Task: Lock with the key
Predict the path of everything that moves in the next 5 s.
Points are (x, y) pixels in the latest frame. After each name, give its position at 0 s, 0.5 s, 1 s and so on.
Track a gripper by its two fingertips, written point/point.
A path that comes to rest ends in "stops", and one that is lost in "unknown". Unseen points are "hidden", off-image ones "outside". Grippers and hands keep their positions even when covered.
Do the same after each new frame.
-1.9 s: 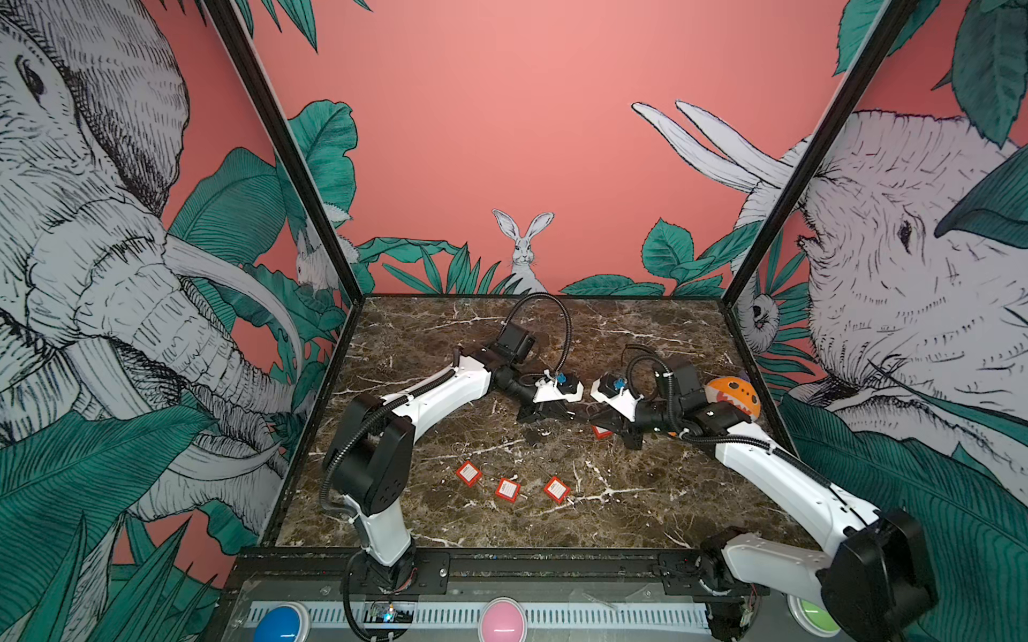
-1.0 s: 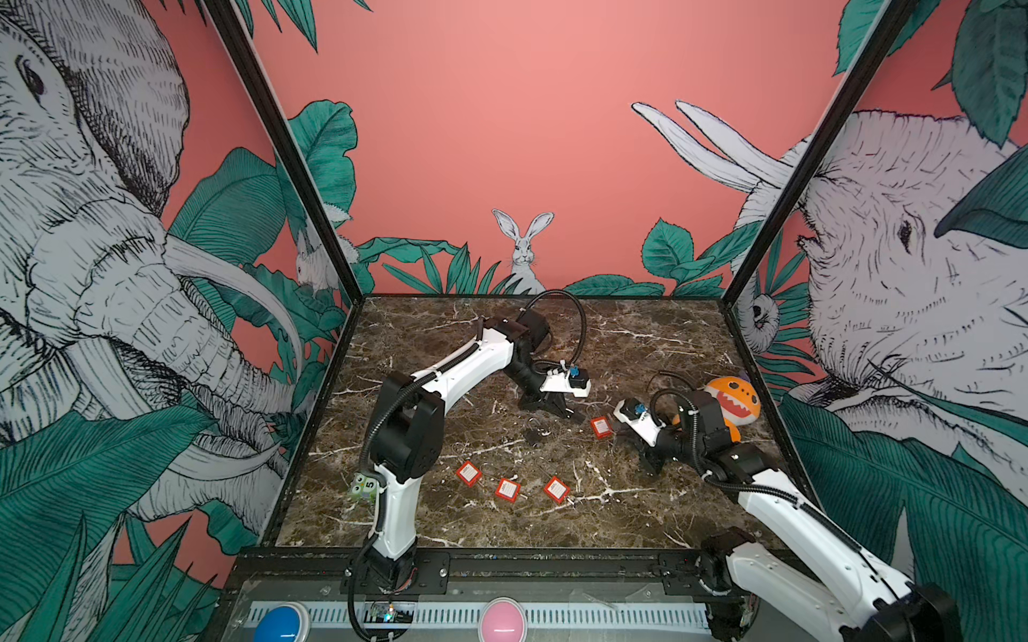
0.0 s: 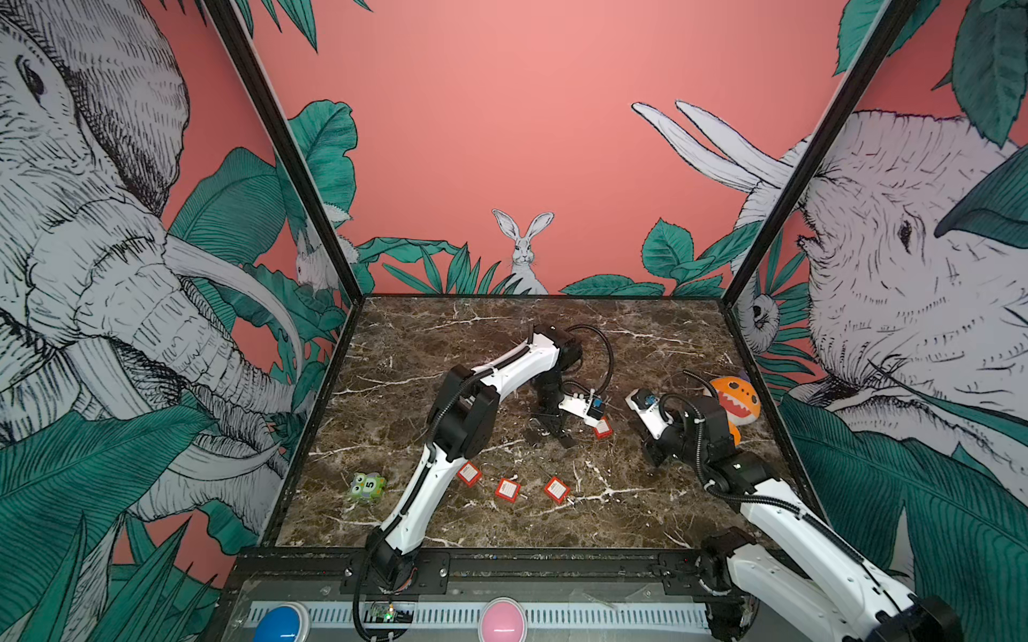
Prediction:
robot's left gripper: (558, 438)/(558, 439) (558, 440)/(558, 440) (559, 439)/(558, 441) (566, 429)/(564, 435) (574, 418)/(572, 427) (553, 387)/(554, 396) (535, 362)/(540, 370) (528, 367)/(534, 375) (519, 369)/(526, 378) stops
robot's right gripper: (628, 424)/(628, 423) (625, 425)/(625, 425) (624, 426)/(624, 426) (622, 423)/(622, 423) (622, 419)/(622, 419) (616, 425)/(616, 425) (590, 445)/(590, 445) (582, 444)/(582, 444) (574, 436)/(574, 436) stops

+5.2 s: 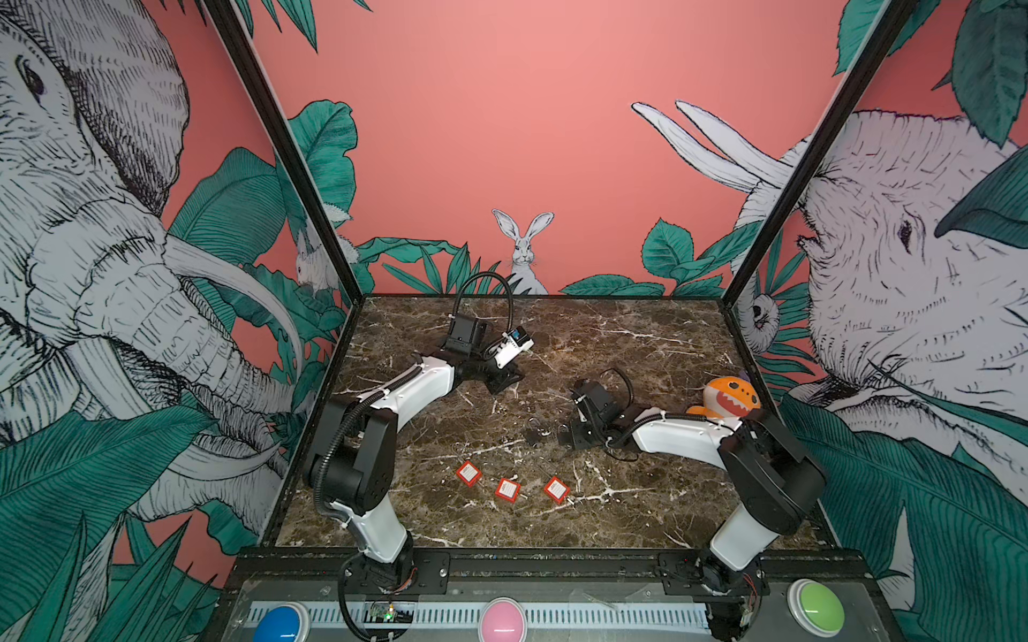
small black padlock: (533, 435) (533, 435) (533, 435) hidden hidden hidden hidden (549, 416) (553, 421) stops
robot's left gripper: (516, 368)/(522, 377) (516, 368)/(522, 377) (504, 359)/(512, 367) (479, 352)/(488, 358) (478, 353)/(488, 358) (476, 354)/(486, 359) (491, 366)/(497, 375) (515, 385)/(516, 398) (537, 400)/(535, 413) (543, 405)/(541, 414) (543, 414)/(543, 415)
robot's right gripper: (576, 433)/(576, 433) (570, 432)/(580, 430) (534, 423)/(546, 417) (519, 439)/(532, 430) (525, 444)/(538, 435) (528, 441)/(536, 435) (534, 425)/(540, 418) (550, 421)/(552, 413) (553, 428)/(554, 418) stops

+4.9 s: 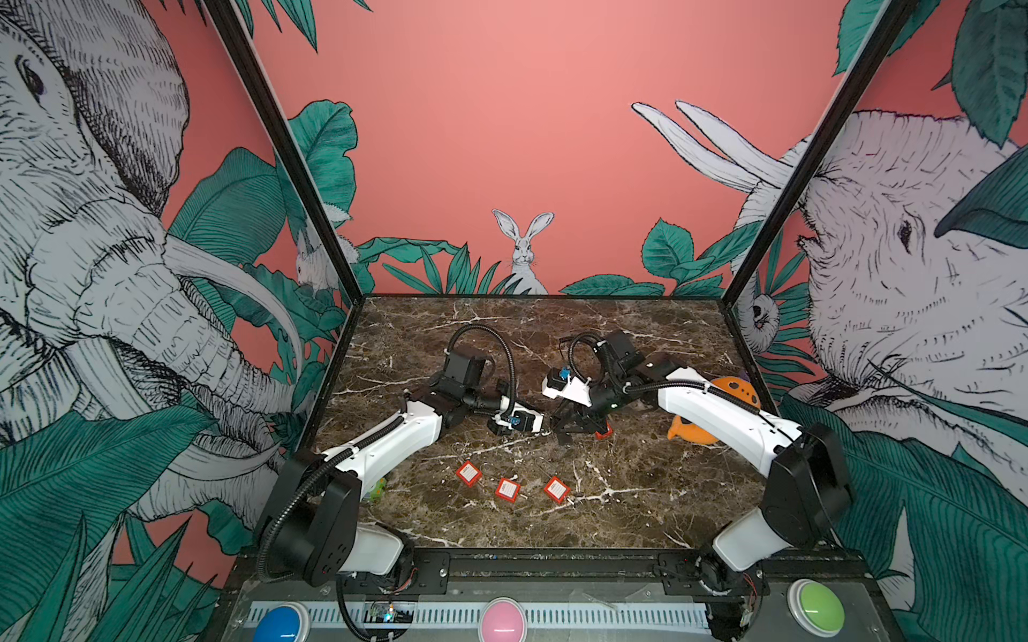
robot's right gripper: (555, 430)/(554, 420) (566, 426)/(567, 405) (571, 426)/(574, 408) (566, 416)/(566, 409) (564, 416)/(564, 414) (564, 414)/(564, 411) (561, 416)/(561, 413) (559, 411)/(560, 408) (568, 409)/(571, 392) (573, 413)/(575, 405) (570, 414)/(570, 412)

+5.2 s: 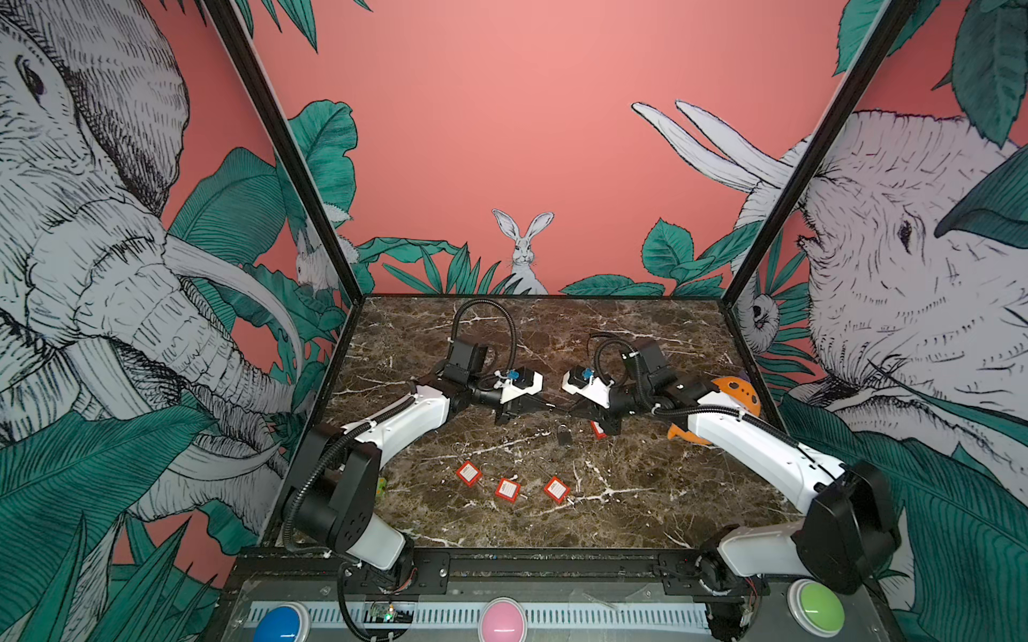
small black padlock: (559, 409) (559, 409) (547, 418) (539, 429) (535, 440) stops
robot's left gripper: (549, 407)/(549, 408) (548, 408)/(548, 409) (538, 411)/(538, 412) (527, 436)/(527, 437) (529, 439)/(529, 440) (532, 438)/(532, 439) (534, 435)/(533, 437) (536, 428)/(535, 433) (534, 416)/(534, 423) (512, 374)/(516, 382) (509, 378)/(513, 386)
robot's right gripper: (570, 413)/(570, 413) (574, 416)/(574, 416) (590, 422)/(590, 422) (598, 411)/(598, 411) (596, 408)/(596, 408) (599, 416)/(599, 416) (595, 429)/(595, 429) (587, 437)/(587, 437) (576, 435)/(576, 435) (548, 435)/(548, 435) (547, 438)/(547, 438)

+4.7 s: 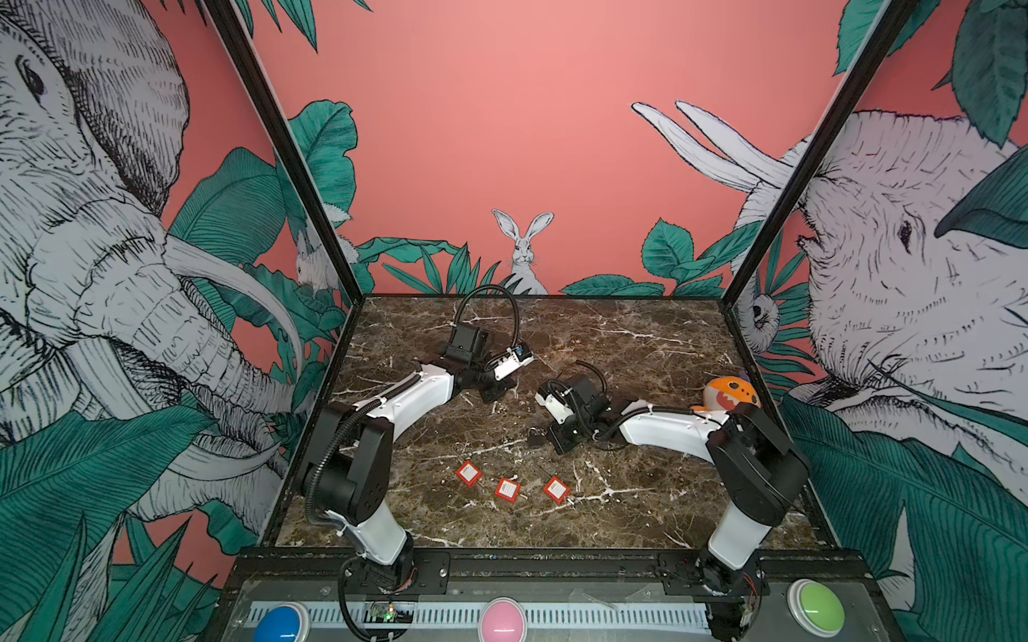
red padlock with white label: (556, 490) (556, 490) (556, 490) (556, 490) (556, 490) hidden hidden (573, 448) (580, 439) (582, 434) (581, 430)
robot's left gripper: (510, 378)/(514, 385) (510, 374)/(513, 381) (512, 362)/(517, 369) (499, 343)/(523, 373) (488, 345)/(517, 369) (469, 347)/(503, 364) (464, 344)/(499, 358) (509, 365)/(518, 378) (551, 399)/(550, 418) (559, 407)/(559, 424) (561, 413)/(561, 421)
robot's right gripper: (546, 438)/(546, 438) (548, 439)/(549, 439) (540, 435)/(550, 428) (557, 478)/(566, 461) (555, 504)/(564, 479) (550, 495)/(560, 474) (554, 492)/(559, 479) (574, 460)/(578, 446) (588, 450)/(590, 436) (584, 444)/(586, 430) (582, 439)/(584, 424)

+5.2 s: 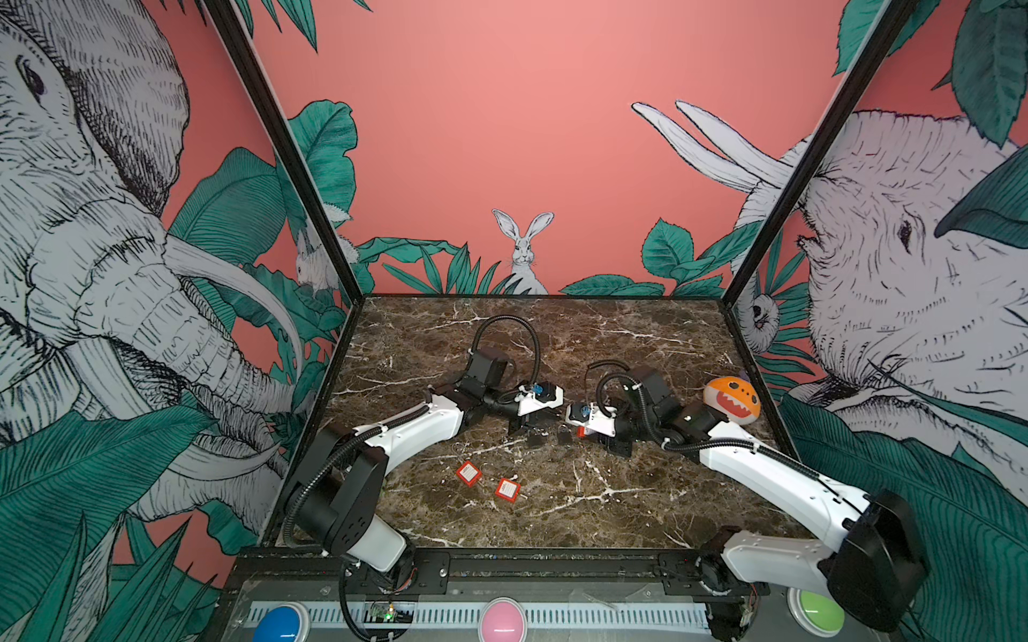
robot's right gripper: (582, 437)/(584, 423) (588, 433)/(593, 407) (592, 437)/(595, 418) (588, 434)/(589, 427) (588, 434)/(589, 427) (584, 428)/(585, 421) (582, 426)/(583, 420) (584, 426)/(585, 420) (588, 423)/(592, 401) (609, 424)/(613, 409) (603, 425)/(605, 413)

